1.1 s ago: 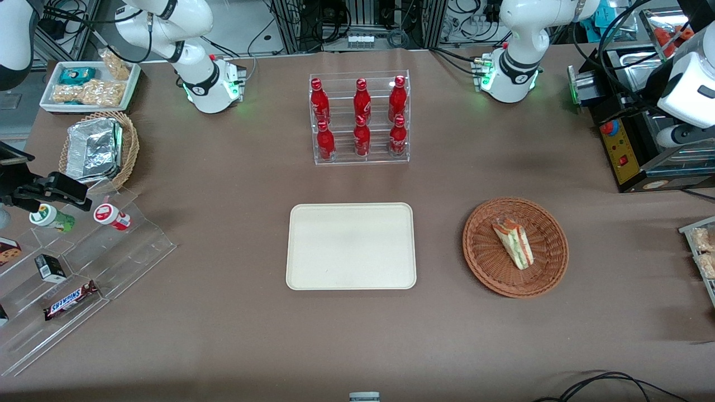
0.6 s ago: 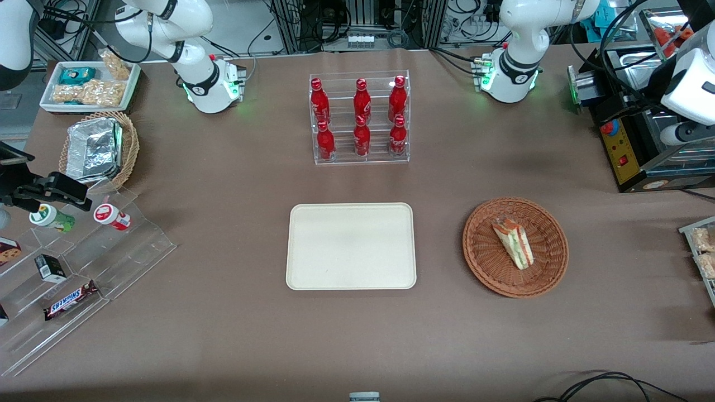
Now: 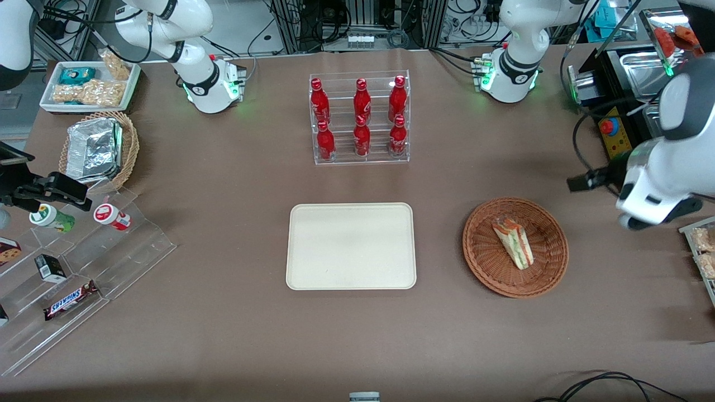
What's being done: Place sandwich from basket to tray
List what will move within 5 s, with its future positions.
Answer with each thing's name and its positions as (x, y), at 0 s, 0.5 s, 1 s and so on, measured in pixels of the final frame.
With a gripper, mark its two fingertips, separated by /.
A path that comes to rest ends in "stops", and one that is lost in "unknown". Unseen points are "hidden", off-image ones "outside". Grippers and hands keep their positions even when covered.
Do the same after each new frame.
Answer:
wrapped triangular sandwich: (513, 242) (513, 242) (513, 242) (513, 242) (513, 242) (503, 232) (455, 221) (393, 216) (364, 225) stops
gripper: (572, 180)/(611, 166) (546, 218)/(578, 202) (524, 241)/(549, 224) (499, 244)/(522, 227) (500, 240)/(517, 227) (507, 228)/(514, 224) (448, 199)/(453, 198) (387, 195)/(392, 195) (356, 211)/(367, 210) (347, 215)/(365, 212) (389, 180)/(427, 170)

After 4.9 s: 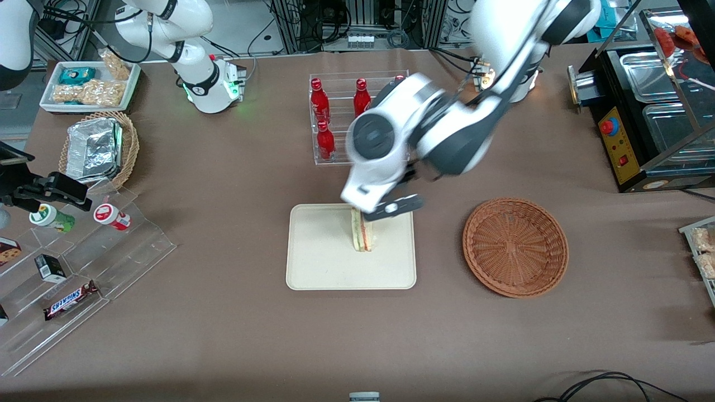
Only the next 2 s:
gripper: (367, 192)/(402, 183) (497, 147)/(540, 135) (576, 128)/(623, 115) (596, 107)/(645, 99) (590, 130)/(638, 124)

